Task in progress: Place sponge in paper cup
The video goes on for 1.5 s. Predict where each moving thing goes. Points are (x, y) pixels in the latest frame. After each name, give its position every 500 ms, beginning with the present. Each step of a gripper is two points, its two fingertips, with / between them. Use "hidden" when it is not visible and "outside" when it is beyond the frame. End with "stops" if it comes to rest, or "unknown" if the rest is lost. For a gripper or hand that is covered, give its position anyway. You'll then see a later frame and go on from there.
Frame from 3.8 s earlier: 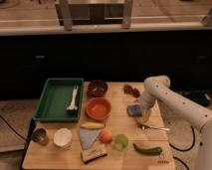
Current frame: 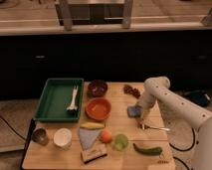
blue sponge: (136, 111) (135, 110) (133, 109) (132, 108)
robot's right gripper: (140, 120)/(135, 109) (135, 114)/(134, 113) (134, 111)/(133, 110) (132, 108)/(131, 107)

